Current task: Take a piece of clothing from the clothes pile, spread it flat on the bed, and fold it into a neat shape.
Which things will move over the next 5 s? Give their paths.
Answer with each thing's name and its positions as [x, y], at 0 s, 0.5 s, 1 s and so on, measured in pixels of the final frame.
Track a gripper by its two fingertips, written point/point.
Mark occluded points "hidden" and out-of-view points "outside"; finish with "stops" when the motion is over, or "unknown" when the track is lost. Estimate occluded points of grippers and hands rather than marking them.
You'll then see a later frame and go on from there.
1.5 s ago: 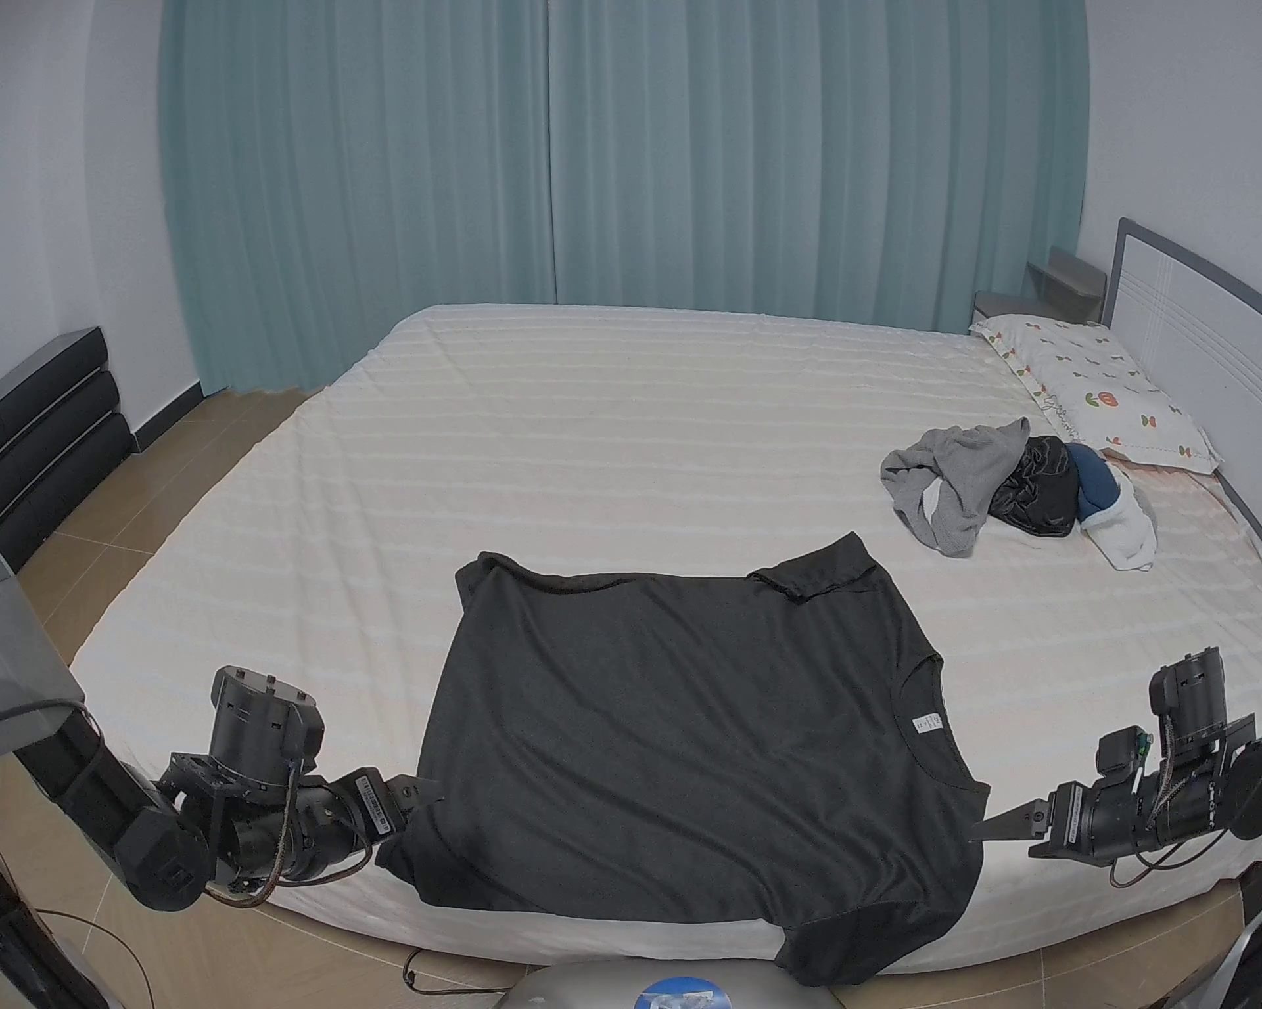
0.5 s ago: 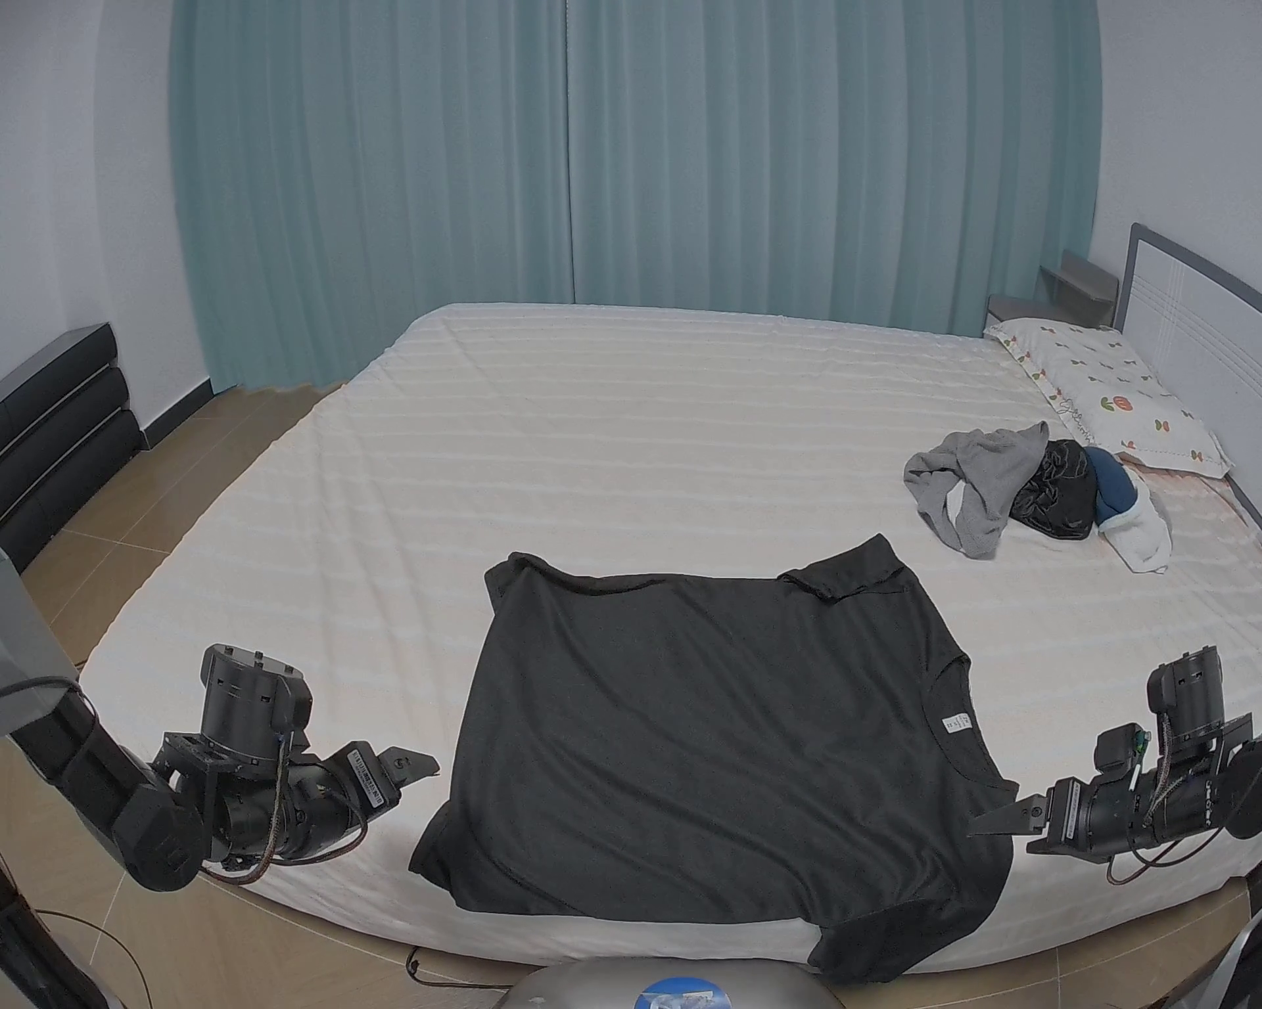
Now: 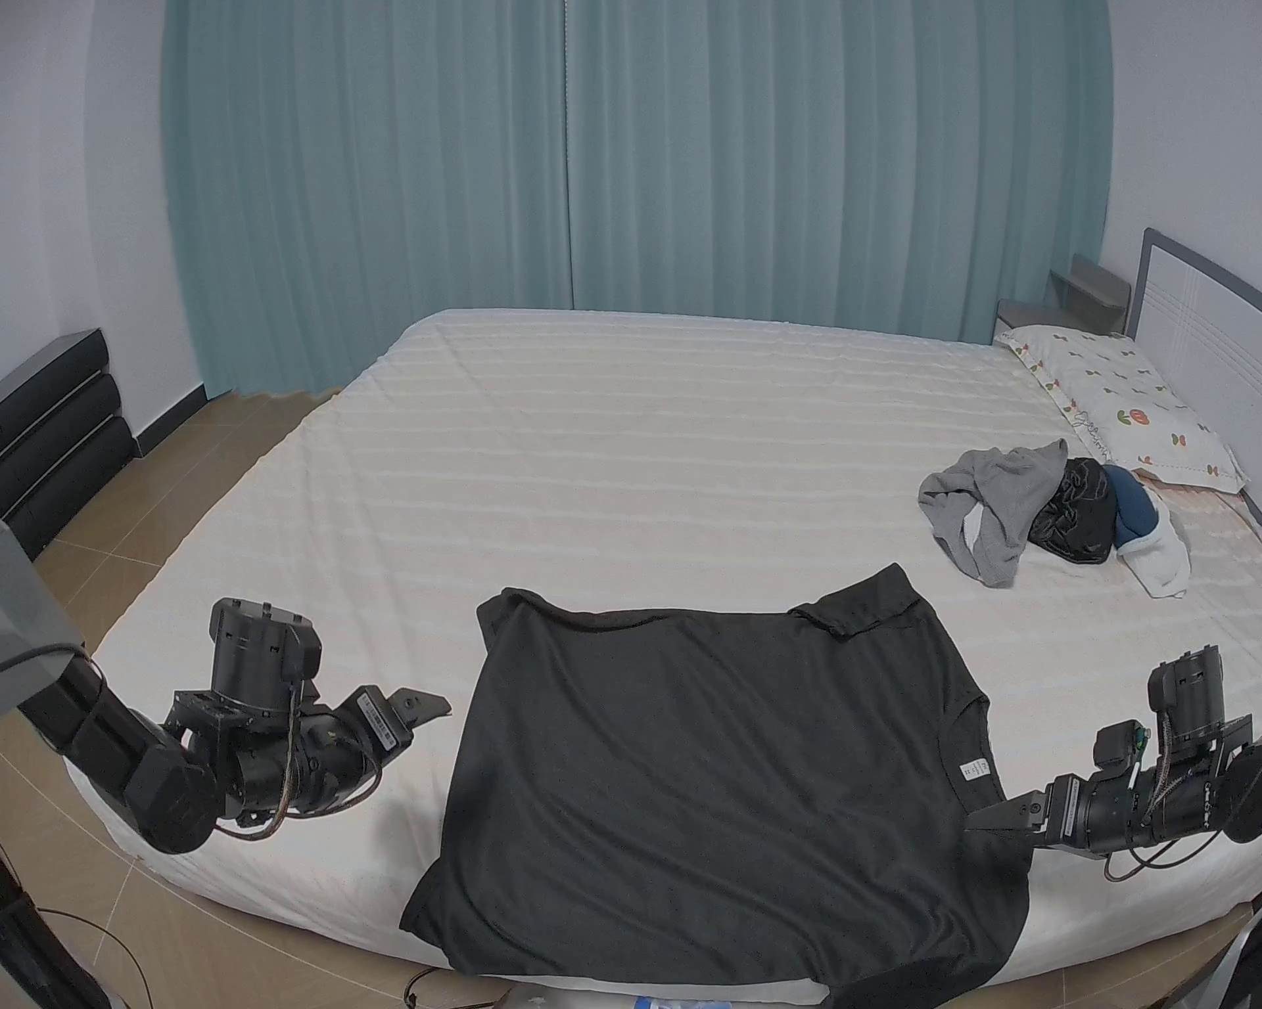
black T-shirt: [734, 798] [734, 800] [734, 801] [734, 802] [732, 801] [720, 796] [713, 796] [714, 800] [714, 793] [714, 777] [714, 772]
robot's left gripper: [372, 765]/[443, 706] [413, 676]/[473, 613] [454, 624]/[508, 566] [470, 634]/[502, 597] [474, 596]/[476, 592] [446, 557]/[448, 554] [429, 527]/[432, 524] [408, 583]/[455, 524] [388, 674]/[435, 607] [368, 805]/[423, 740] [378, 851]/[450, 820]

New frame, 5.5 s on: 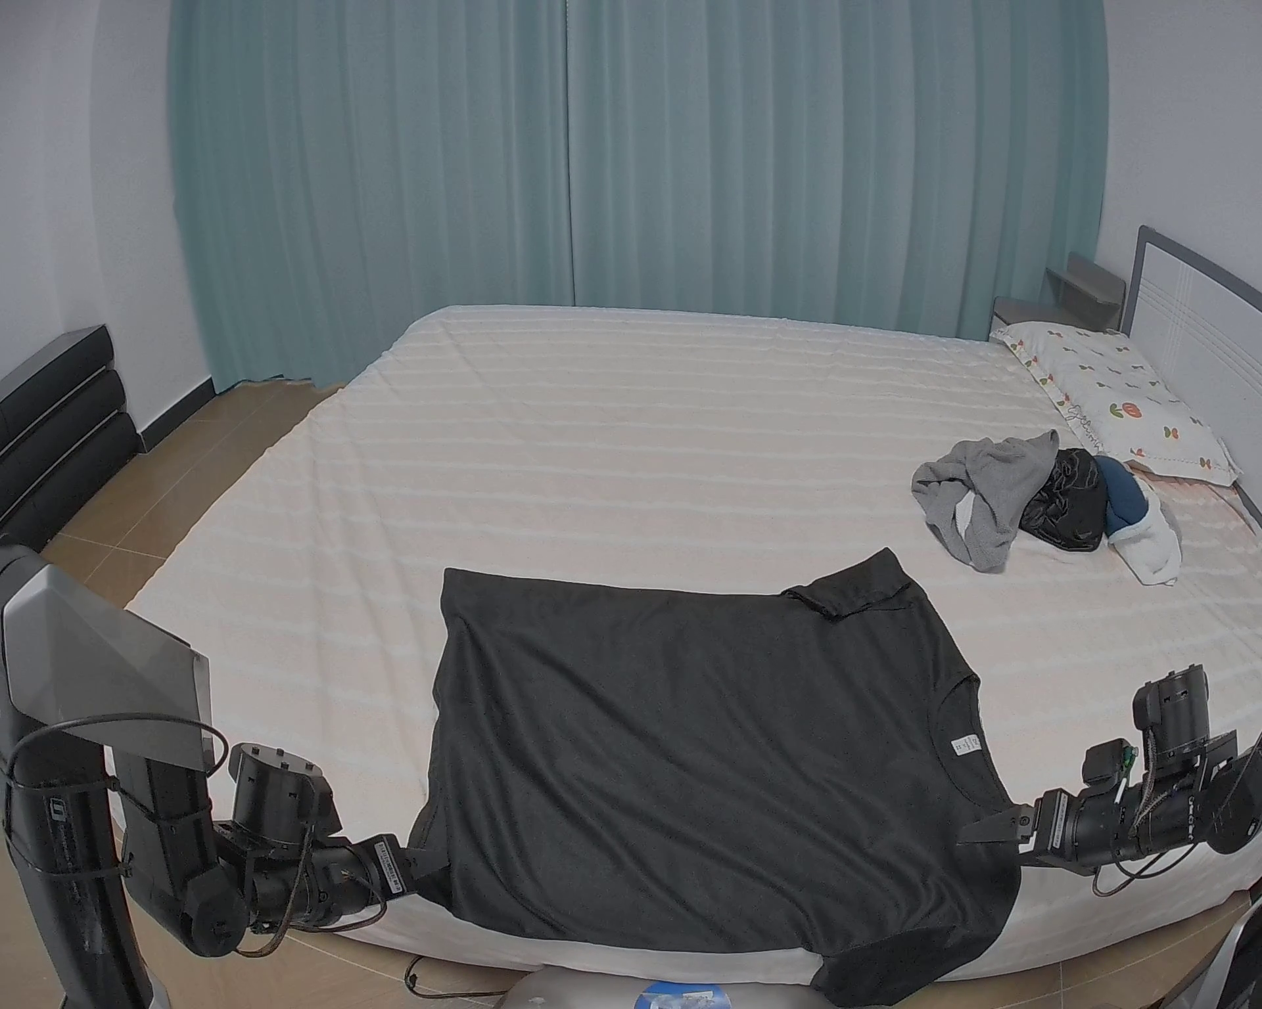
robot's left gripper: [394, 877]/[445, 860] [404, 876]/[408, 874] [358, 872]/[362, 871] [330, 883]/[335, 883] [334, 888]/[339, 888] [334, 896]/[339, 896] [340, 922]/[345, 922] [310, 922]/[386, 920] [303, 878]/[388, 864] [302, 854]/[381, 827] [305, 846]/[384, 818]
robot's right gripper: [964, 828]/[1019, 850] [967, 824]/[1022, 847] [970, 821]/[1024, 845] [976, 814]/[1030, 840] [979, 807]/[1036, 833] [998, 830]/[1008, 835] [1029, 808]/[1032, 810] [1017, 800]/[1042, 814] [1017, 755]/[1066, 790] stops

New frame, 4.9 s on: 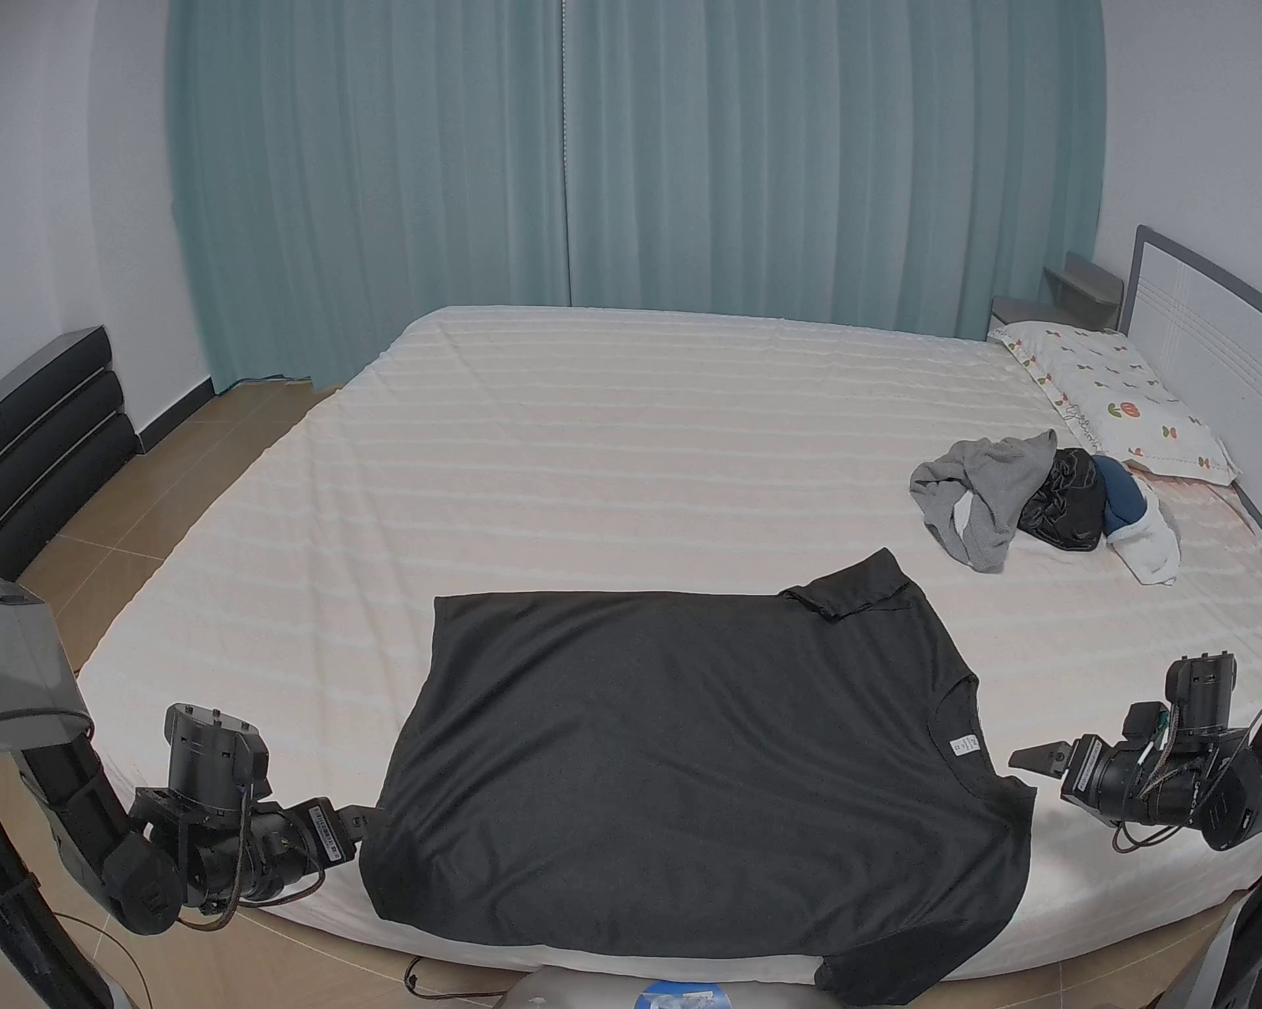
black T-shirt: [706, 780] [708, 800] [708, 808] [708, 810] [708, 810] [708, 808] [706, 802] stops
robot's left gripper: [304, 847]/[384, 819] [309, 842]/[387, 811] [344, 764]/[418, 724] [401, 627]/[465, 573] [411, 647]/[468, 599] [438, 627]/[450, 617] [434, 586]/[437, 583] [435, 567]/[438, 563] [432, 578]/[435, 575] stops
robot's right gripper: [1017, 751]/[1067, 786] [1013, 753]/[1063, 788] [1001, 750]/[1050, 788] [991, 750]/[1039, 790] [978, 757]/[1027, 798] [972, 751]/[1021, 793] [921, 643]/[971, 691] [844, 587]/[899, 637] [820, 571]/[871, 623] [843, 475]/[882, 528] [875, 544]/[922, 585]

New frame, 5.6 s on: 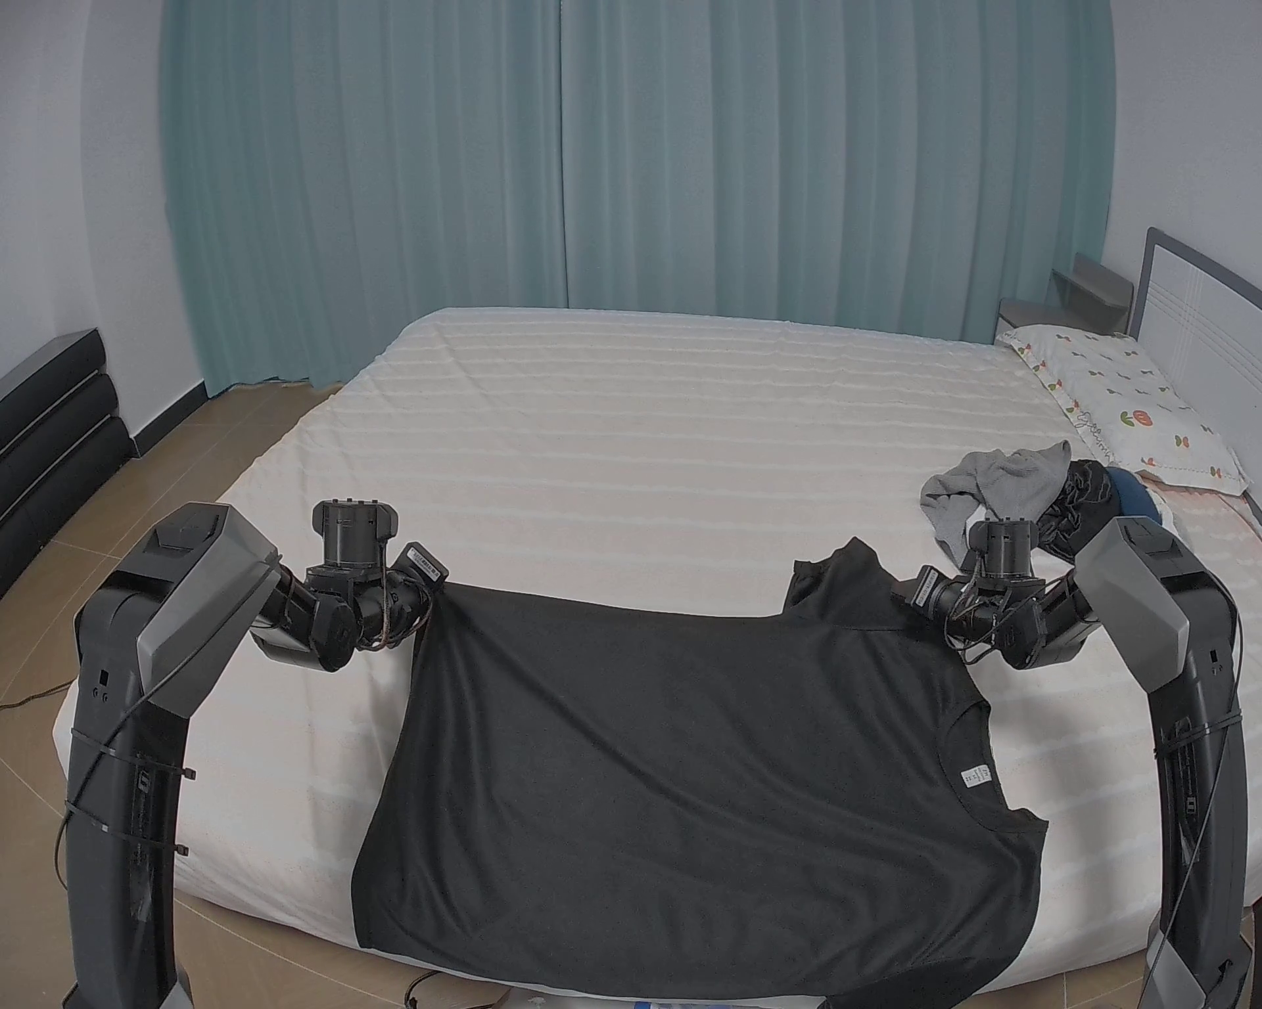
black T-shirt: [706, 796] [706, 788] [708, 769] [709, 762] [709, 767] [707, 772] [707, 772] [706, 772] [705, 744] [704, 730] [704, 723]
robot's left gripper: [433, 587]/[435, 583] [428, 585]/[431, 581] [428, 564]/[430, 561] [439, 561]/[442, 558] [443, 565]/[446, 563] [414, 608]/[465, 560] [382, 663]/[438, 611] [359, 774]/[416, 717] [357, 796]/[413, 737] [360, 802]/[416, 744] [362, 815]/[418, 757]
robot's right gripper: [897, 581]/[924, 600] [925, 561]/[927, 563] [934, 504]/[937, 506] [930, 502]/[932, 504] [918, 513]/[921, 515] [906, 549]/[956, 585] [949, 609]/[999, 654] [962, 694]/[1003, 751] [951, 725]/[988, 785] [949, 737]/[986, 796] [950, 737]/[987, 795]

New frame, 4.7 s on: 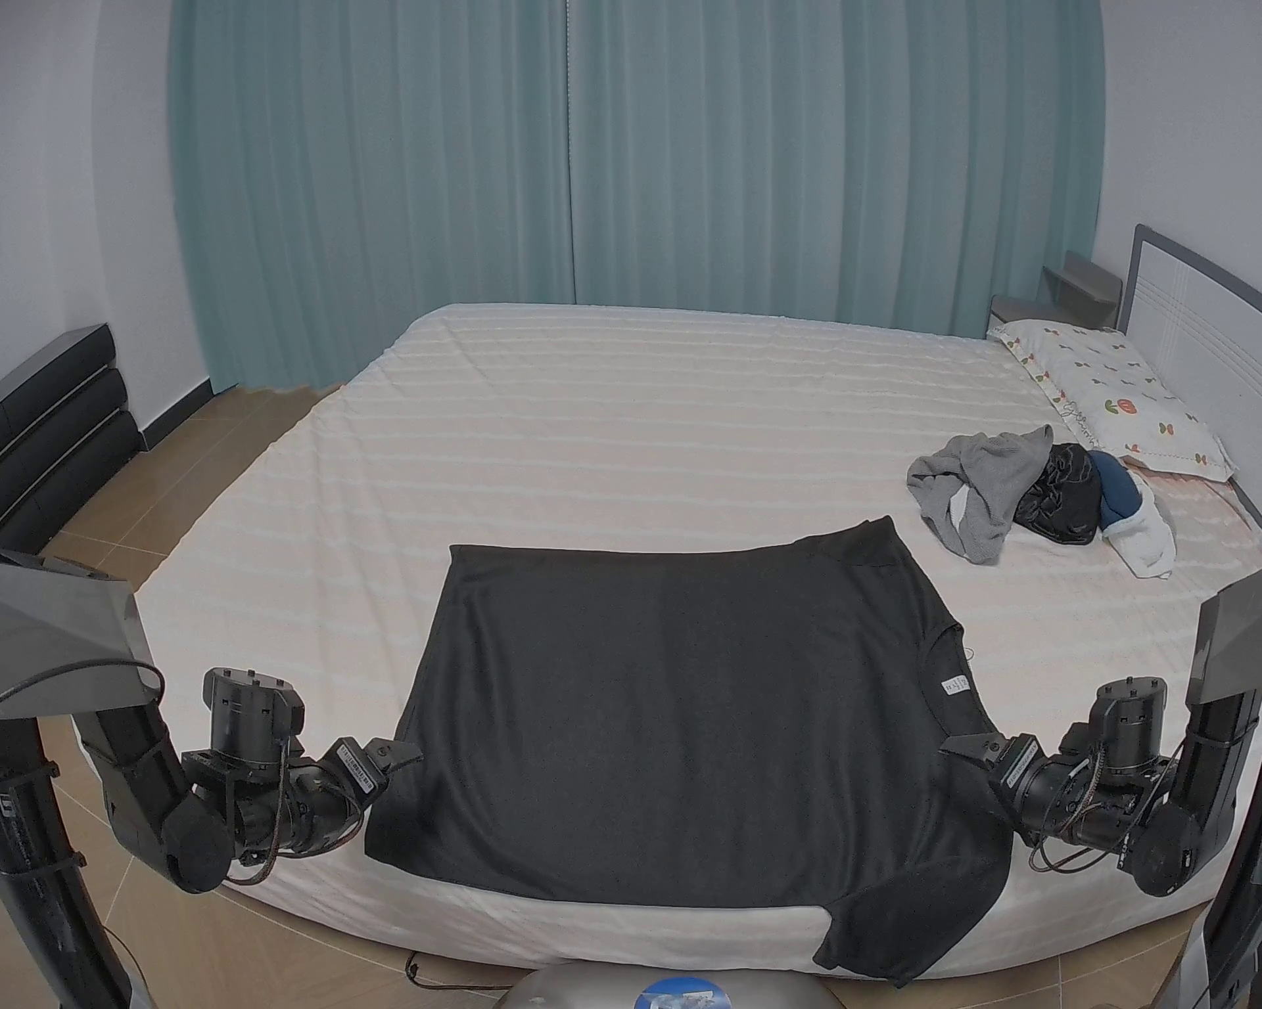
black T-shirt: [704, 727] [704, 715] [704, 700] stops
robot's left gripper: [360, 812]/[417, 754] [361, 818]/[417, 760] [364, 822]/[420, 765] [375, 825]/[437, 777] [393, 804]/[408, 794] [371, 822]/[375, 819] [365, 821]/[369, 819] [366, 828]/[378, 823] [368, 832]/[433, 800] [370, 814]/[438, 800] [389, 814]/[393, 813]

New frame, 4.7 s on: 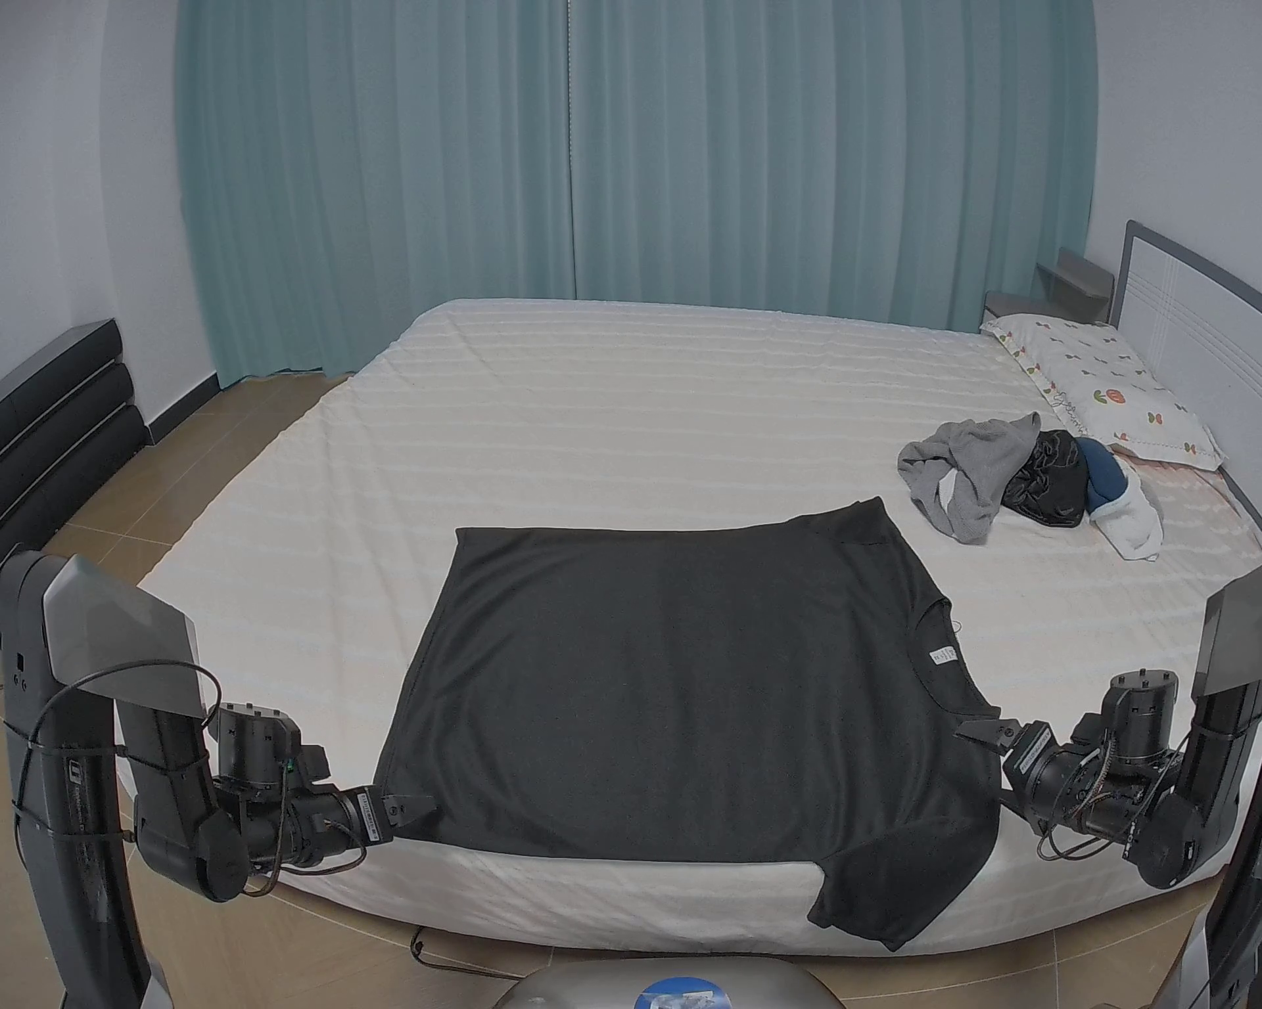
robot's left gripper: [374, 815]/[433, 803] [383, 817]/[387, 816] [379, 807]/[383, 806] [376, 802]/[380, 800] [377, 798]/[381, 796] [380, 800]/[383, 799] [379, 800]/[382, 798] [378, 799]/[382, 797] [377, 798]/[381, 797] [375, 805]/[379, 803] [367, 822]/[371, 821]
robot's right gripper: [965, 722]/[998, 783] [969, 724]/[1002, 785] [976, 742]/[1013, 797] [980, 751]/[988, 761] [973, 690]/[975, 693] [963, 658]/[993, 705] [962, 738]/[999, 786] [941, 761]/[978, 802] [948, 787]/[965, 806] [975, 812]/[977, 814] [990, 858]/[992, 860]

